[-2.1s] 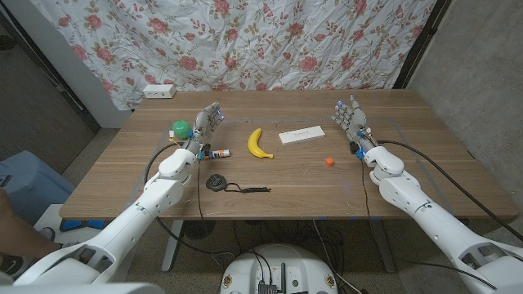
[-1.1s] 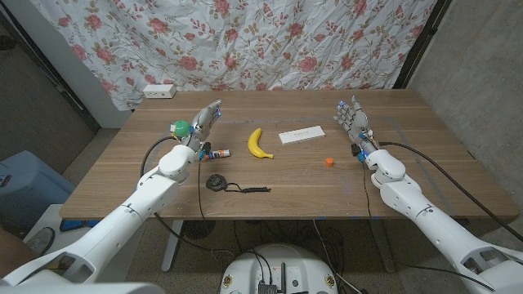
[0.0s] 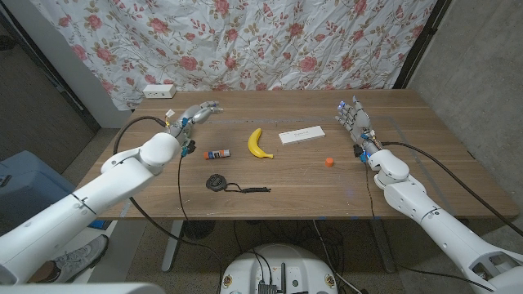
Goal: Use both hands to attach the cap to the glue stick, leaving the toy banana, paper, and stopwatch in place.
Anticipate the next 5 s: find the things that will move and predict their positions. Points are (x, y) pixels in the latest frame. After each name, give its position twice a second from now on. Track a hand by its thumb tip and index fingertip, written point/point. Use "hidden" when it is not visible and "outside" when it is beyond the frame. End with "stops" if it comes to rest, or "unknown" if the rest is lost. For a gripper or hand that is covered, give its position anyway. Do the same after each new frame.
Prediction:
left robot hand: (222, 109)/(218, 103) (226, 118)/(221, 108) (224, 126)/(222, 116) (224, 138)/(223, 125) (226, 146)/(225, 132) (226, 154)/(226, 139) (224, 159)/(226, 144) (223, 162)/(226, 147) stops
right robot hand: (355, 97)/(342, 103) (355, 96)/(342, 102) (358, 96)/(347, 101) (360, 96)/(348, 101) (357, 96)/(345, 101) (353, 96)/(342, 101) (350, 96)/(340, 101) (349, 96)/(338, 101) (347, 95)/(336, 101) stops

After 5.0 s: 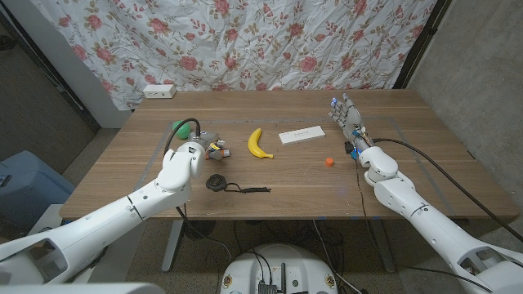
glue stick: (217, 154) (217, 154) (217, 154) (217, 155) (219, 149) (221, 143) (225, 138) (231, 136) (237, 136) (242, 136) (248, 136)
left robot hand: (221, 158)/(222, 149) (221, 158)/(222, 150) (221, 158)/(221, 150) (221, 159)/(222, 151) (223, 153)/(224, 145) (225, 146)/(227, 139) (229, 141)/(230, 134) (234, 138)/(235, 131) (240, 138)/(241, 131) (245, 138)/(246, 131) (251, 137)/(252, 130)
right robot hand: (344, 95)/(333, 100) (343, 94)/(333, 100) (343, 94)/(333, 100) (342, 94)/(333, 100) (344, 95)/(333, 100) (345, 98)/(335, 102) (343, 101)/(337, 102) (341, 109)/(337, 102) (338, 118)/(336, 106) (333, 123)/(335, 113) (329, 136)/(334, 119)

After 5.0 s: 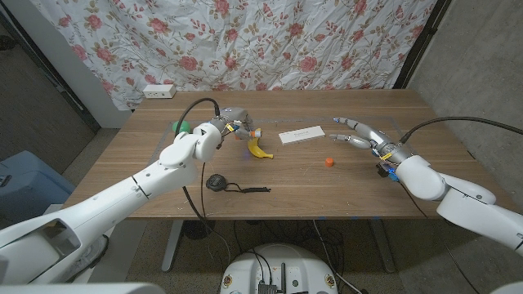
glue stick: (248, 136) (252, 135) (255, 134) (258, 134) (260, 135) stops
left robot hand: (251, 137)/(252, 130) (254, 136)/(256, 130) (257, 136)/(259, 129) (261, 136)/(262, 129) (263, 137)/(264, 129) (265, 137)/(266, 130) stops
right robot hand: (329, 136)/(334, 119) (330, 142)/(332, 123) (330, 148)/(329, 128) (331, 154)/(327, 134) (330, 158)/(325, 139) (329, 164)/(323, 145) (330, 166)/(322, 149) (331, 168)/(323, 152) (332, 169)/(324, 156) stops

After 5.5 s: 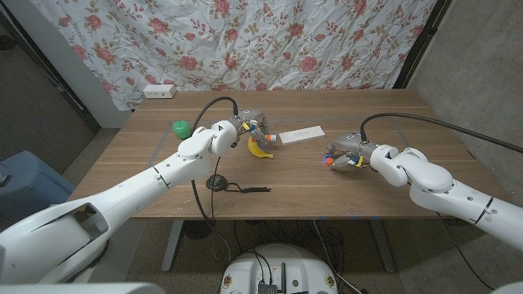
glue stick: (263, 137) (263, 137) (263, 137) (263, 137) (263, 137) (263, 136) (263, 136) (266, 134) (270, 133) (273, 131) (277, 131)
orange cap: (329, 162) (329, 162) (329, 162) (329, 162) (330, 161) (331, 156) (331, 149) (329, 142) (328, 135) (326, 128) (326, 123)
left robot hand: (266, 141)/(267, 133) (266, 141)/(267, 133) (266, 141)/(267, 133) (266, 141)/(267, 133) (266, 141)/(267, 133) (266, 140)/(266, 131) (266, 138)/(265, 131) (268, 136)/(268, 129) (270, 135)/(271, 127) (272, 133)/(275, 126) (277, 132)/(279, 125)
right robot hand: (331, 167)/(325, 158) (331, 167)/(326, 158) (330, 166)/(326, 158) (329, 167)/(327, 158) (329, 166)/(328, 157) (330, 161)/(328, 152) (332, 154)/(328, 145) (330, 146)/(327, 138) (329, 139)/(326, 131) (328, 132)/(324, 124) (328, 127)/(325, 119)

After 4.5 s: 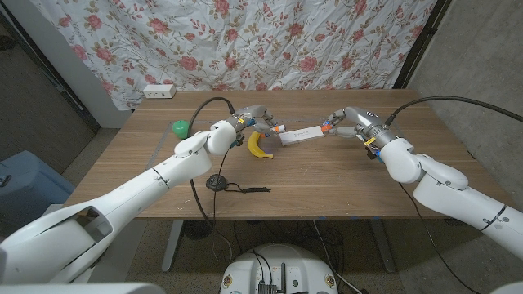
glue stick: (273, 131) (277, 131) (282, 131) (285, 132) (288, 132) (292, 132) (298, 131) stops
orange cap: (326, 128) (326, 123) (326, 119) (325, 116) (323, 114) (320, 112) (317, 112) (315, 114) (315, 115) stops
left robot hand: (272, 133)/(275, 126) (277, 132)/(279, 125) (283, 133)/(284, 125) (286, 133)/(287, 126) (289, 134)/(289, 126) (293, 133)/(292, 126) (297, 132)/(298, 125) stops
right robot hand: (328, 132)/(324, 124) (328, 127)/(325, 119) (329, 123)/(326, 115) (328, 119)/(325, 112) (326, 117)/(323, 110) (323, 115)/(319, 108) (319, 115)/(317, 108) (318, 117)/(315, 110) stops

